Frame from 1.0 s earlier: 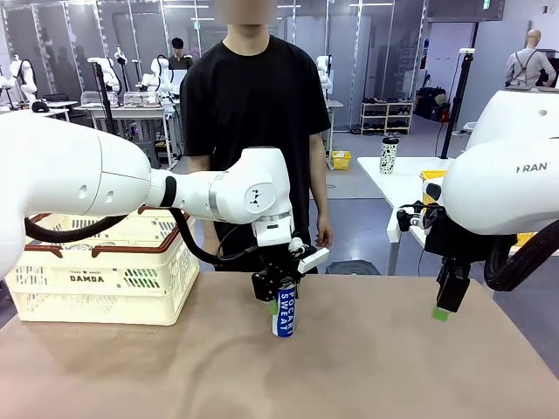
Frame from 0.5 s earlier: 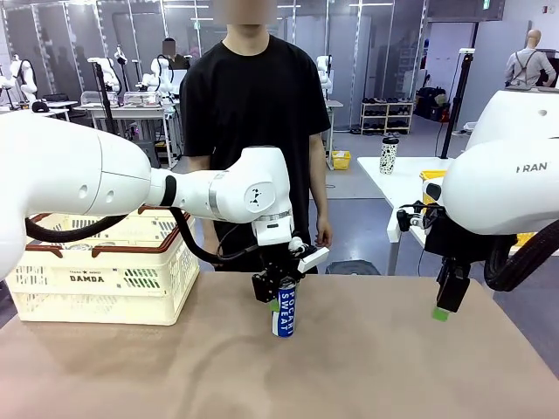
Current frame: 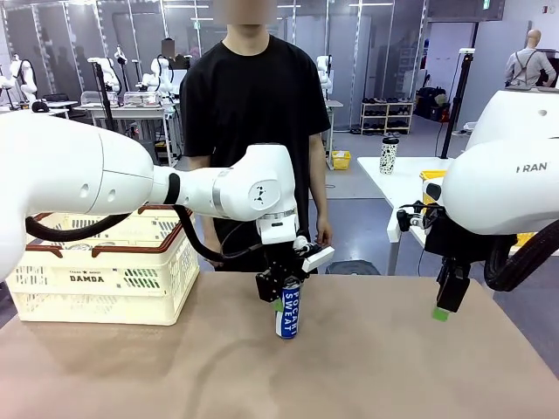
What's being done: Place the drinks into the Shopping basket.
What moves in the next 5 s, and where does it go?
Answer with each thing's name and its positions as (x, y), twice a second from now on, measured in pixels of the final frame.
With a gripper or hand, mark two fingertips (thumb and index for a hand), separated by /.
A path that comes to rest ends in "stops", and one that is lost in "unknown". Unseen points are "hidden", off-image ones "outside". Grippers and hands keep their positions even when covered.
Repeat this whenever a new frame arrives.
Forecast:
blue Pocari Sweat can: (288, 308) (268, 276) (247, 244) (220, 214) (170, 193) (128, 190) (116, 196) (110, 201) (110, 204) (107, 209) (107, 217)
robot's left gripper: (280, 308)/(296, 297) (273, 285)/(290, 274) (252, 245)/(270, 234) (211, 215)/(230, 203) (162, 198)/(181, 184) (117, 194)/(132, 178) (99, 201)/(111, 185) (103, 206)/(113, 190) (105, 207)/(115, 191) (101, 215)/(112, 201) (100, 220)/(112, 209)

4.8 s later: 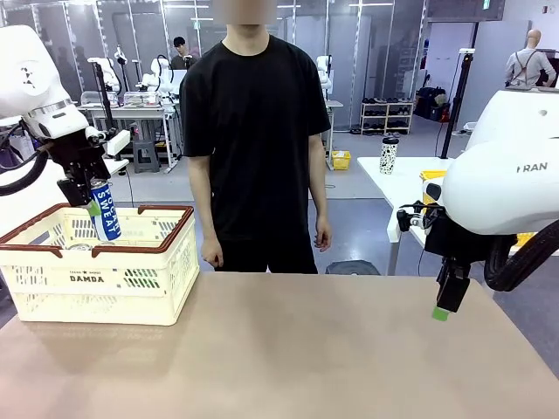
blue Pocari Sweat can: (104, 210) (113, 228) (117, 244) (120, 255) (122, 263) (127, 269) (130, 273) (131, 274) (132, 274) (134, 275) hidden
hand on the left: (222, 265)/(217, 266) (222, 265)/(217, 266) (223, 264)/(218, 266) (223, 264)/(218, 266) (223, 264)/(218, 266) (223, 265)/(218, 266) (225, 265)/(220, 266) (231, 264)/(226, 265) (237, 264)/(232, 265) (245, 264)/(240, 265) (251, 264)/(246, 264)
hand on the right: (315, 243)/(317, 247) (315, 243)/(317, 247) (316, 243)/(318, 247) (317, 242)/(319, 247) (318, 242)/(319, 247) (317, 242)/(319, 247) (319, 242)/(320, 247) (327, 243)/(328, 248) (335, 247)/(336, 251) (344, 251)/(345, 256) (353, 255)/(355, 261)
robot's left gripper: (98, 215)/(108, 203) (106, 232)/(118, 222) (110, 248)/(122, 238) (113, 257)/(124, 248) (113, 265)/(124, 256) (119, 267)/(128, 257) (124, 272)/(133, 262) (125, 272)/(134, 262) (125, 272)/(135, 262) (126, 273)/(139, 259) (119, 276)/(135, 260)

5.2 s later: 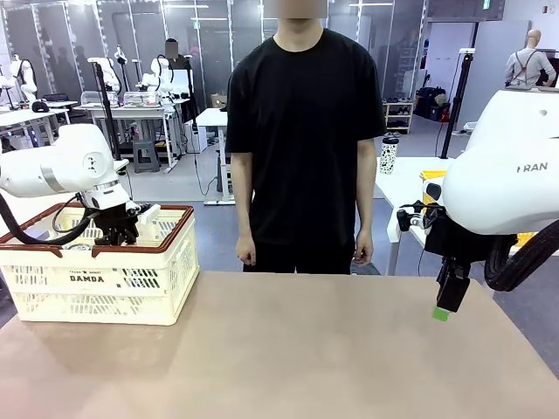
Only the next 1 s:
hand on the left: (253, 264)/(248, 264) (259, 261)/(254, 261) (264, 260)/(259, 260)
hand on the right: (356, 257)/(359, 263) (362, 263)/(366, 268) (368, 264)/(372, 269)
robot's left gripper: (118, 272)/(134, 255) (116, 262)/(132, 245) (110, 243)/(127, 225)

